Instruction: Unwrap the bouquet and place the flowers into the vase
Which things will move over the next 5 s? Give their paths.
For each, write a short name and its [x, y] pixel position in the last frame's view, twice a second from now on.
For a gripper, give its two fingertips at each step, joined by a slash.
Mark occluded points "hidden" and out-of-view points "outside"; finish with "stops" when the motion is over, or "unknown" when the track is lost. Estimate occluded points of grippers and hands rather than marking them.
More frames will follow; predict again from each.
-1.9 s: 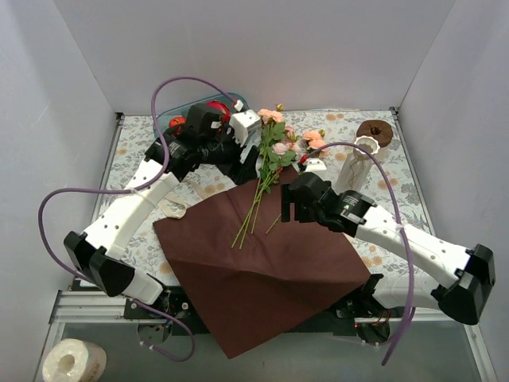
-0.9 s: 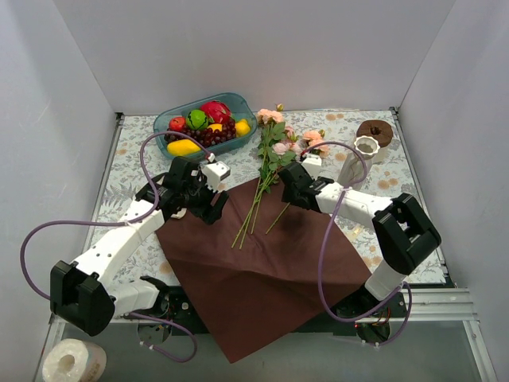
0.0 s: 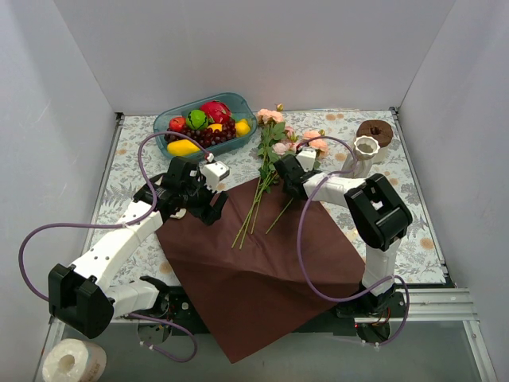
short peach rose stem: [303, 169] [303, 169] [305, 172] [309, 108] [358, 73] [403, 42] [404, 45] [403, 46] [402, 42] [397, 48] [386, 63]
robot's left gripper: [204, 202]/[220, 216] [205, 198]/[220, 212] [204, 198]/[220, 211] [203, 197]/[219, 211] [204, 197]/[220, 210] [206, 190]/[222, 204] [210, 185]/[226, 199] stops
robot's right gripper: [292, 187]/[301, 189] [299, 190]/[301, 190] [307, 189]/[307, 189] [315, 139]/[315, 139] [371, 53]/[371, 53] [400, 65]/[400, 65] [404, 78]/[404, 78] [398, 84]/[398, 84] [396, 76]/[396, 76] [398, 76]/[398, 76] [385, 102]/[385, 102]

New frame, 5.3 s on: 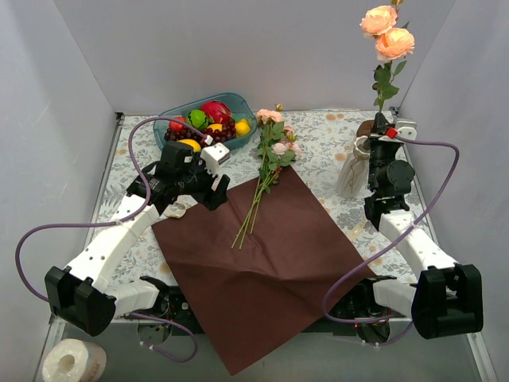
short peach rose stem: [385, 70] [365, 104] [352, 124] stops
robot's left gripper: [211, 184]/[227, 198] [214, 177]/[229, 192] [213, 175]/[229, 189] [205, 172]/[225, 185] [186, 192]/[207, 203] [184, 192]/[204, 205] [182, 194]/[202, 208] stops
robot's right gripper: [380, 113]/[380, 113] [361, 128]/[392, 130] [354, 123]/[387, 117] [260, 172]/[283, 151] [242, 187]/[267, 177] [249, 180]/[265, 178] [248, 175]/[261, 173] [243, 180]/[255, 178] [246, 183]/[258, 182] [247, 184]/[259, 183] [252, 182]/[252, 182]

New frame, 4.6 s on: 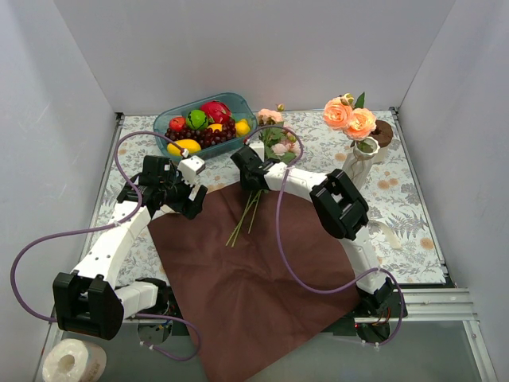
long peach rose stem: [262, 158] [258, 156] [240, 98] [335, 56] [432, 44] [456, 56] [458, 56] [451, 47] [453, 45] [450, 44] [433, 50]
robot's right gripper: [248, 185]/[257, 184] [253, 182]/[253, 182] [248, 148]/[248, 148] [303, 94]/[303, 94] [417, 66]/[417, 66] [438, 80]/[438, 80] [429, 81]/[429, 81] [419, 81]/[419, 81] [419, 75]/[419, 75] [422, 70]/[422, 70] [404, 92]/[404, 92]

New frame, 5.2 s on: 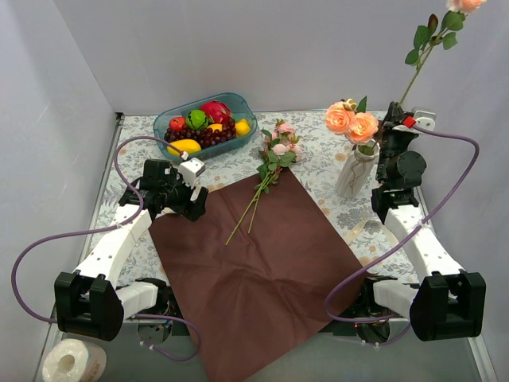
long peach rose stem: [425, 53] [413, 72] [422, 76] [428, 79] [431, 82] [431, 82] [431, 82] [430, 81] [424, 77] [412, 72] [411, 70]
robot's right gripper: [396, 102]/[396, 102] [371, 117]/[393, 119] [374, 112]/[406, 115] [384, 98]/[417, 98] [398, 145]/[398, 145] [417, 144]/[418, 145] [426, 132]/[426, 132] [415, 121]/[415, 121] [400, 112]/[400, 112] [380, 111]/[380, 111] [381, 120]/[381, 120]

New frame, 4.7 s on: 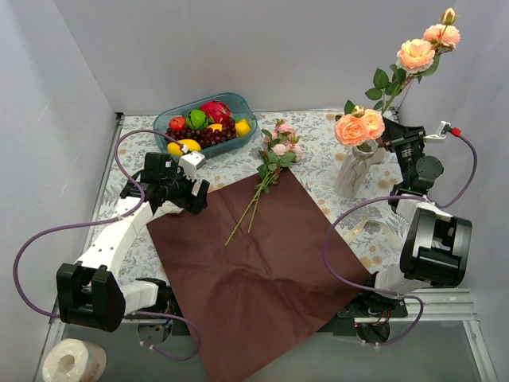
long peach rose stem: [409, 72] [413, 69] [419, 71] [428, 79] [431, 82] stops
robot's left gripper: [187, 192]/[206, 204] [186, 191]/[206, 204] [185, 193]/[206, 205] [188, 193]/[209, 205] [181, 188]/[205, 198] [165, 186]/[191, 194] [166, 193]/[191, 202] stops
robot's right gripper: [380, 116]/[380, 116] [379, 127]/[383, 129] [383, 137]/[398, 143] [317, 131]/[335, 127] [224, 156]/[251, 145] [237, 184]/[256, 183] [240, 192]/[251, 194] [243, 201]/[254, 203] [243, 197]/[253, 200] [244, 200]/[255, 204] [247, 200]/[254, 202]

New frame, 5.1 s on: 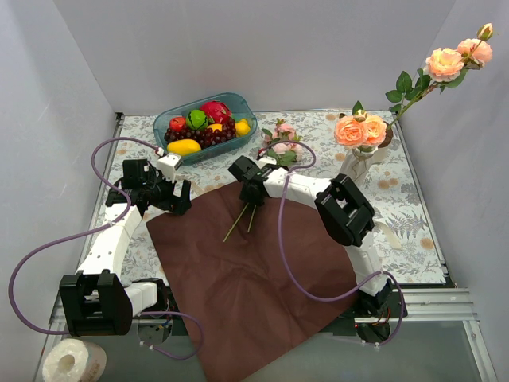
pale pink rose stem: [276, 171] [274, 166] [265, 129] [284, 86] [342, 61] [400, 37] [434, 31] [437, 43] [424, 56] [413, 74] [401, 92]
robot's right gripper: [247, 199]/[254, 201] [258, 200]/[258, 200] [247, 158]/[247, 158] [265, 140]/[265, 140] [428, 77]/[428, 77] [434, 57]/[434, 57] [422, 54]/[422, 54] [409, 75]/[409, 75] [391, 101]/[391, 101] [388, 110]/[388, 110] [382, 121]/[382, 121]

